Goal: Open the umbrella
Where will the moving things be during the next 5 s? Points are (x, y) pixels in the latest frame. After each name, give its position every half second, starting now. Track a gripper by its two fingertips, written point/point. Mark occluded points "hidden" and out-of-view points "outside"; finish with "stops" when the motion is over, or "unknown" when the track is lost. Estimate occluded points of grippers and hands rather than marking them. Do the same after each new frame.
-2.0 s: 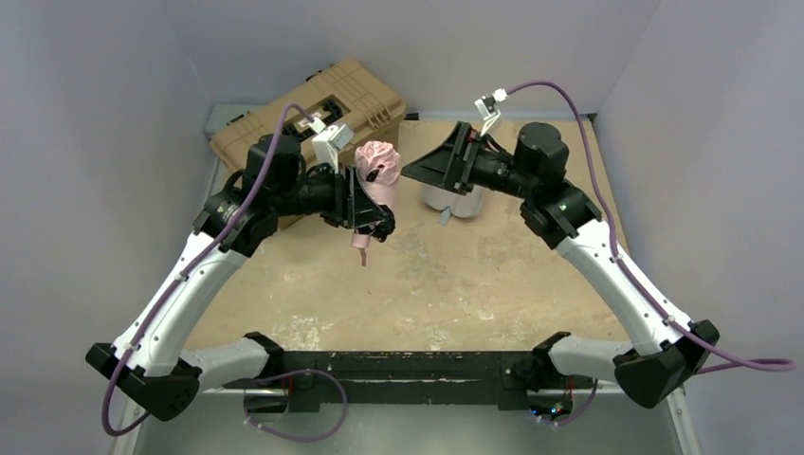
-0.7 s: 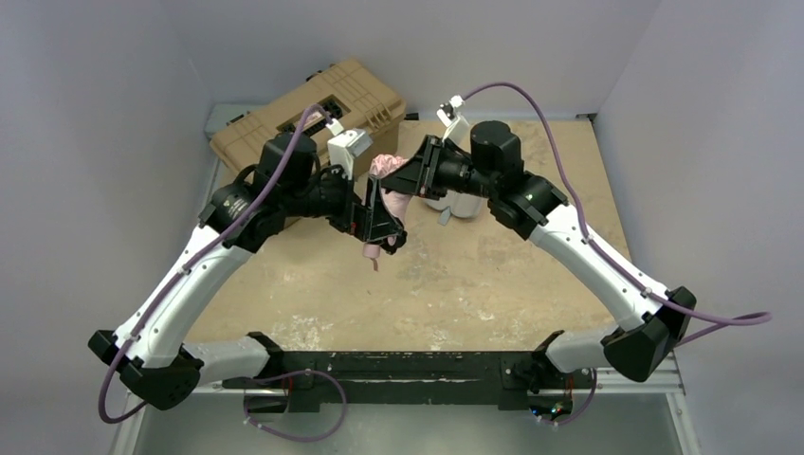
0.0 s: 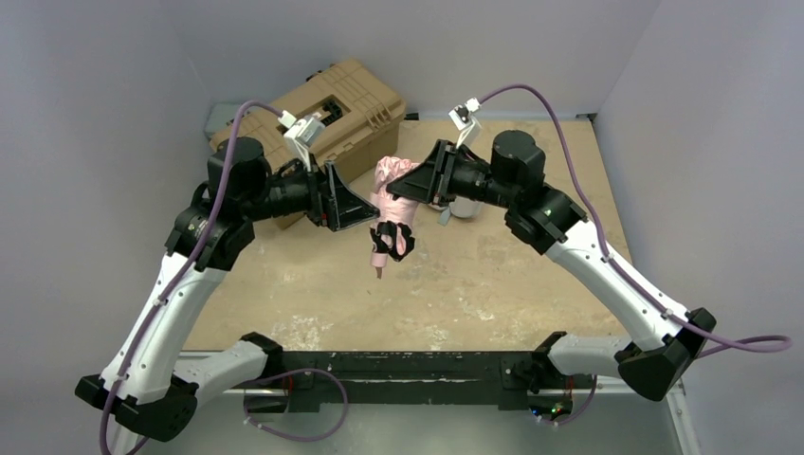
robot's left gripper: (360, 200)/(378, 210) (372, 201)/(379, 206) (374, 201)/(374, 202) (374, 185)/(396, 200) (344, 196)/(369, 206) (378, 199)/(379, 199) (392, 196)/(393, 196) (373, 188)/(403, 213) (365, 197)/(382, 208) (376, 199)/(384, 207) (383, 203)/(383, 204)
robot's right gripper: (390, 186)/(395, 186) (388, 187)/(392, 186) (389, 185)/(393, 185) (398, 189)/(406, 191) (396, 192)/(403, 193) (389, 185)/(394, 185) (396, 176)/(403, 178) (412, 194)/(421, 197) (400, 190)/(407, 191) (394, 181)/(400, 181) (396, 182)/(402, 182)

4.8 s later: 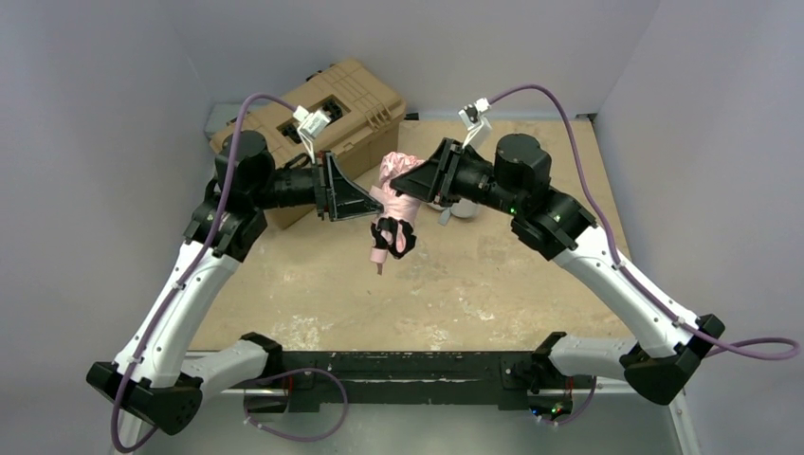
pink and black folding umbrella: (396, 207) (398, 209) (400, 212) (399, 216) (404, 218) (413, 214) (404, 207) (405, 204) (413, 213) (411, 210) (403, 186)
robot's left gripper: (380, 202)/(383, 206) (389, 205)/(389, 205) (381, 204)/(382, 204) (381, 210)/(382, 211) (412, 215)/(412, 216) (354, 191)/(380, 206) (379, 195)/(388, 202) (392, 198)/(393, 199) (414, 208)/(415, 209) (399, 200)/(426, 224) (370, 201)/(383, 214)
robot's right gripper: (393, 182)/(399, 183) (401, 184)/(407, 185) (395, 183)/(404, 184) (397, 189)/(407, 191) (405, 197)/(415, 199) (416, 190)/(426, 192) (399, 180)/(405, 182) (400, 176)/(406, 178) (406, 182)/(416, 184) (416, 195)/(425, 197) (406, 156)/(409, 158)

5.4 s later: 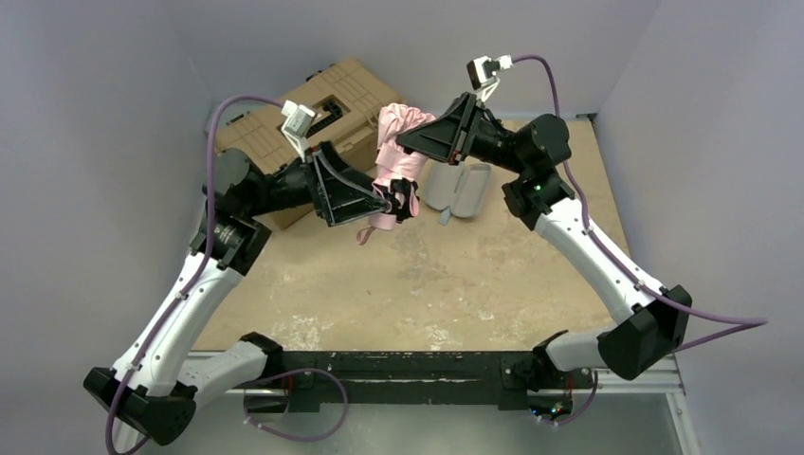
pink and black folding umbrella: (397, 167) (396, 168) (388, 162) (381, 177) (383, 186) (383, 187) (384, 192) (386, 194) (393, 181) (406, 157) (414, 137)
robot's left gripper: (385, 187)/(387, 201) (411, 188)/(405, 190) (401, 183)/(404, 182) (381, 206)/(394, 206) (378, 205)/(391, 206) (379, 204)/(393, 205) (379, 212)/(391, 215) (386, 214)/(397, 217) (388, 207)/(396, 206) (416, 170)/(415, 165) (423, 166)/(418, 159)
robot's right gripper: (397, 138)/(395, 139) (392, 140)/(387, 140) (399, 127)/(412, 129) (425, 171)/(450, 175) (395, 184)/(413, 186) (395, 184)/(402, 185) (396, 194)/(397, 193) (414, 214)/(416, 213) (445, 188)/(476, 184) (415, 153)/(438, 152) (403, 123)/(420, 129)

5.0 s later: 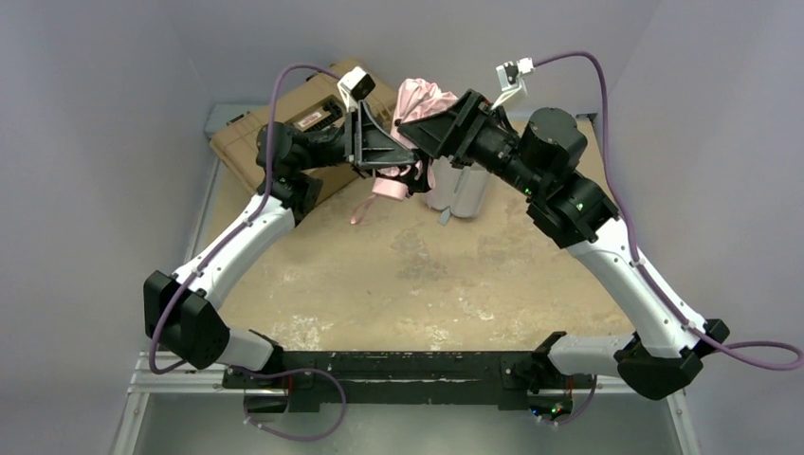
pink and black folding umbrella: (413, 137) (423, 143) (439, 151) (440, 161) (441, 168) (445, 170) (458, 164) (467, 154) (468, 170) (472, 149) (479, 154)
robot's left gripper: (422, 165)/(417, 158) (434, 186)/(424, 168) (386, 207)/(419, 214) (390, 211)/(427, 222) (403, 201)/(440, 211) (427, 211)/(447, 216) (439, 220)/(460, 227) (417, 261)/(442, 274) (421, 199)/(457, 213) (449, 247)/(450, 247) (385, 269)/(414, 284)
robot's right gripper: (402, 125)/(420, 130) (414, 113)/(419, 116) (439, 128)/(447, 133) (437, 150)/(445, 154) (431, 151)/(439, 156) (437, 151)/(444, 156) (450, 150)/(458, 155) (479, 104)/(486, 111) (477, 134)/(484, 140) (492, 91)/(499, 98) (510, 87)/(514, 96)

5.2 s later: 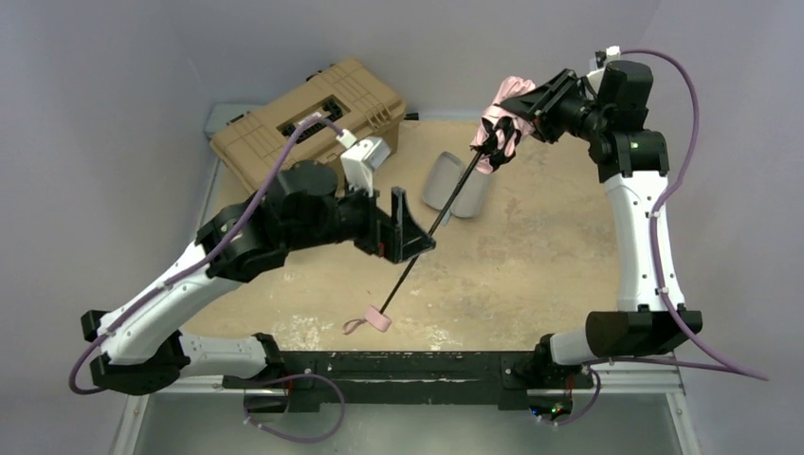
pink and black folding umbrella: (482, 156) (472, 167) (469, 178) (472, 163) (473, 146) (479, 128) (480, 119) (481, 110) (482, 110) (482, 110) (471, 111)
robot's left gripper: (399, 227)/(433, 243) (442, 207)/(469, 215) (461, 202)/(463, 203) (388, 151)/(390, 151) (401, 157)/(403, 156) (456, 141)/(456, 139) (469, 101)/(467, 99) (480, 132)/(480, 129) (480, 130)/(479, 128) (481, 132)/(480, 130) (475, 134)/(474, 132)
robot's right gripper: (505, 105)/(509, 113) (489, 113)/(494, 120) (478, 122)/(488, 137) (491, 125)/(514, 153) (498, 124)/(520, 151) (498, 120)/(514, 142) (502, 113)/(502, 130) (481, 99)/(479, 113) (474, 105)/(473, 112) (461, 110)/(462, 115) (457, 108)/(457, 113)

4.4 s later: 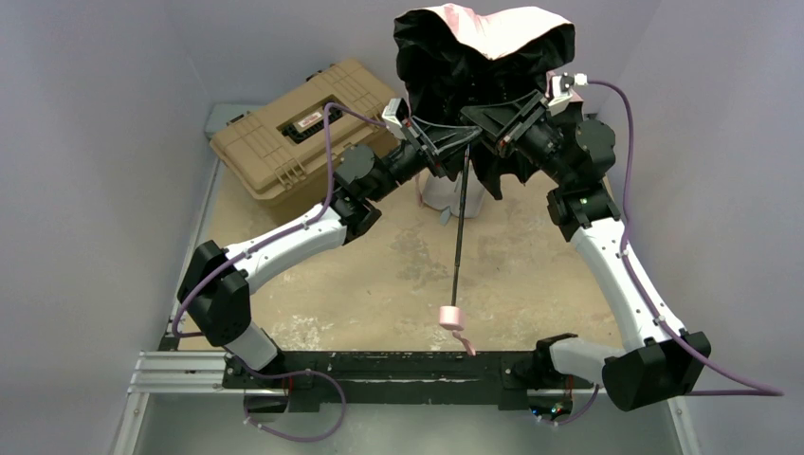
pink and black folding umbrella: (482, 111) (474, 110) (471, 117) (471, 123) (475, 120) (505, 115) (521, 141) (514, 118) (520, 102) (523, 96) (519, 107)
robot's left gripper: (481, 132)/(480, 130) (476, 133)/(475, 131) (478, 147)/(477, 144) (478, 153)/(478, 151) (476, 152)/(476, 150) (503, 196)/(504, 195) (500, 218)/(502, 216) (496, 171)/(496, 169) (498, 159)/(498, 157) (492, 155)/(493, 153) (491, 158)/(492, 156)
robot's right gripper: (462, 110)/(462, 116) (458, 107)/(458, 112) (461, 116)/(462, 122) (460, 118)/(462, 124) (459, 117)/(461, 122) (534, 36)/(535, 46) (551, 39)/(556, 62) (509, 96)/(521, 115) (487, 125)/(492, 134) (487, 127)/(492, 135) (484, 131)/(488, 138)

